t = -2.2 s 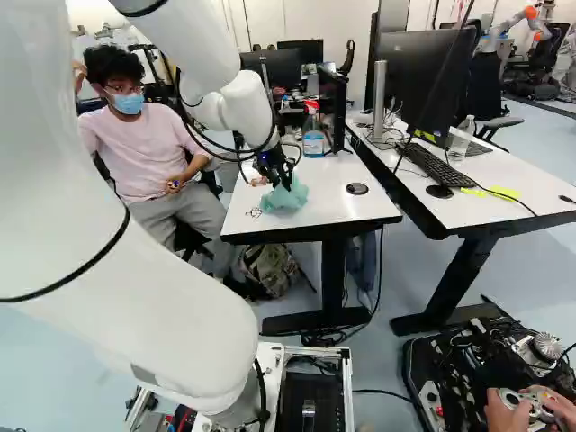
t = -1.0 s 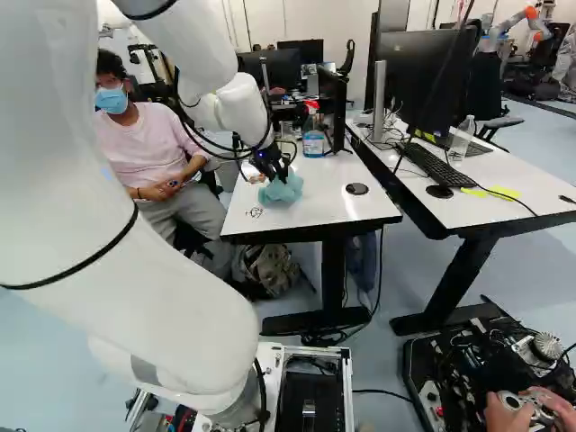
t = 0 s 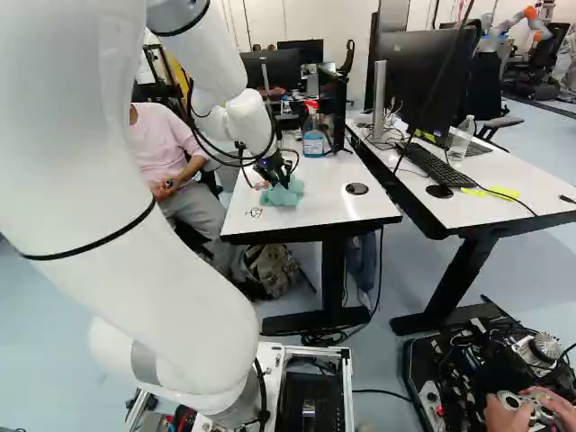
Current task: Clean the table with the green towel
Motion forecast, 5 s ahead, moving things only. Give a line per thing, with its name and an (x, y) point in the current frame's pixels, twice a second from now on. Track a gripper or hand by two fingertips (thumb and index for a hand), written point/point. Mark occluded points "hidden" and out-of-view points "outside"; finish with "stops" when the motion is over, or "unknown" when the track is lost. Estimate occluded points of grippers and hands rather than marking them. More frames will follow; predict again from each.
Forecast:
green towel: (283, 193) (283, 194) (283, 195) (282, 195) (282, 195) (276, 196) (263, 199) (252, 207) (253, 213) (265, 213) (272, 207)
operator's left hand: (528, 403)/(491, 394) (529, 401)/(491, 388) (529, 401)/(490, 388) (529, 402)/(491, 388) (528, 403)/(492, 388) (528, 404)/(493, 388) (532, 406)/(493, 388) (537, 408)/(492, 388) (539, 409)/(493, 390) (535, 405)/(494, 392) (528, 402)/(494, 390)
robot's right gripper: (285, 196)/(289, 196) (285, 199)/(289, 199) (285, 200)/(289, 200) (285, 202)/(289, 202) (285, 202)/(289, 202) (279, 202)/(283, 202) (265, 206)/(269, 205) (253, 213)/(257, 212) (254, 220)/(258, 220) (267, 220)/(272, 219) (276, 212)/(280, 211)

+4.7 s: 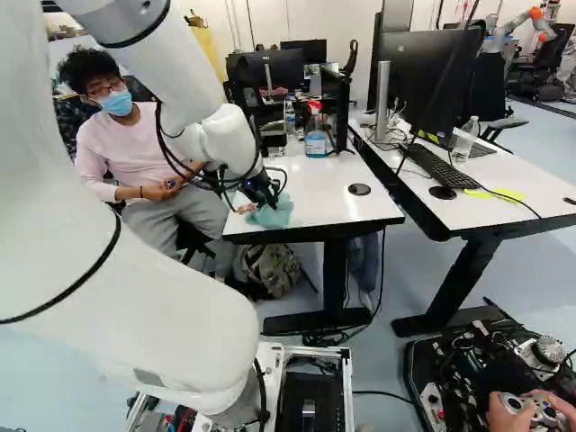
green towel: (271, 212) (273, 203) (265, 207) (258, 210) (255, 213) (269, 212) (278, 207) (281, 201) (278, 198) (276, 193) (275, 186)
robot's right gripper: (273, 217)/(277, 217) (274, 209)/(278, 209) (261, 207)/(265, 207) (251, 214)/(255, 214) (256, 219)/(261, 219) (271, 218)/(276, 218) (284, 212)/(288, 212) (282, 205)/(287, 206) (279, 201)/(284, 201) (278, 198)/(282, 198) (279, 189)/(283, 189)

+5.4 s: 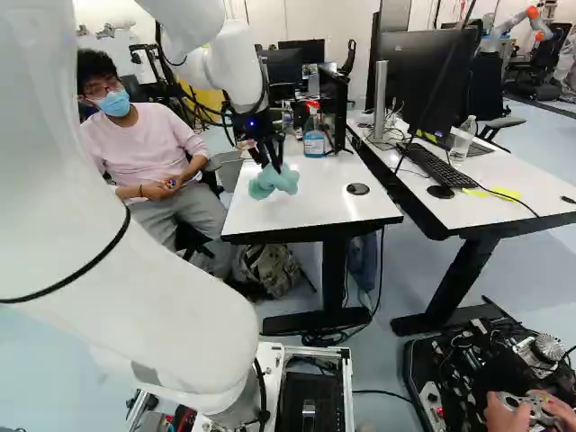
green towel: (274, 181) (263, 179) (260, 182) (265, 180) (275, 176) (291, 171) (307, 166) (326, 163) (345, 161) (355, 159) (361, 170)
operator's left hand: (526, 403)/(491, 392) (529, 405)/(491, 392) (530, 404)/(491, 392) (535, 405)/(492, 392) (540, 405)/(493, 392) (541, 405)/(494, 392) (543, 406)/(496, 393) (546, 407)/(498, 394) (549, 408)/(500, 395) (542, 404)/(501, 396) (537, 403)/(500, 397)
operator's right hand: (544, 406)/(528, 391) (543, 404)/(528, 391) (543, 402)/(528, 391) (542, 400)/(526, 391) (542, 399)/(526, 391) (542, 399)/(528, 392) (544, 400)/(531, 392) (547, 401)/(534, 393) (550, 402)/(537, 395) (554, 401)/(538, 395) (558, 402)/(539, 395)
robot's right gripper: (277, 185)/(282, 185) (267, 184)/(272, 184) (265, 187)/(270, 187) (265, 187)/(271, 187) (281, 181)/(285, 181) (295, 177)/(300, 177) (310, 171)/(315, 173) (328, 167)/(333, 169) (348, 167)/(352, 168) (365, 165)/(369, 166) (362, 163)/(373, 166)

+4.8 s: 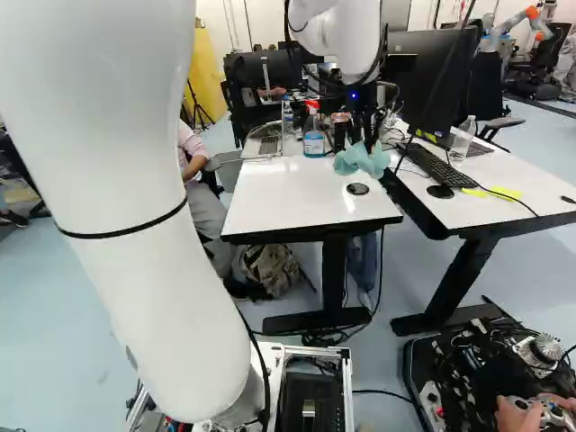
green towel: (362, 158) (361, 190) (361, 203) stops
operator's left hand: (538, 402)/(501, 396) (535, 400)/(502, 395) (526, 393)/(503, 393) outside outside outside outside outside (531, 402)/(516, 383) stops
operator's right hand: (556, 401)/(539, 395) (556, 400)/(539, 394) (555, 397)/(533, 393) (556, 395)/(531, 392) (558, 393)/(534, 389) (569, 391)/(553, 384) (570, 391)/(553, 387) (569, 392)/(547, 391) (567, 392)/(541, 395) (563, 397)/(539, 397) (560, 401)/(538, 399)
robot's right gripper: (365, 164)/(370, 165) (353, 159)/(384, 166) (347, 155)/(390, 164) (345, 156)/(387, 165) (338, 159)/(380, 167) (328, 163)/(367, 170) (313, 168)/(351, 174) (294, 176)/(331, 180) (276, 184)/(313, 186) (263, 190)/(301, 192) (254, 195)/(293, 196)

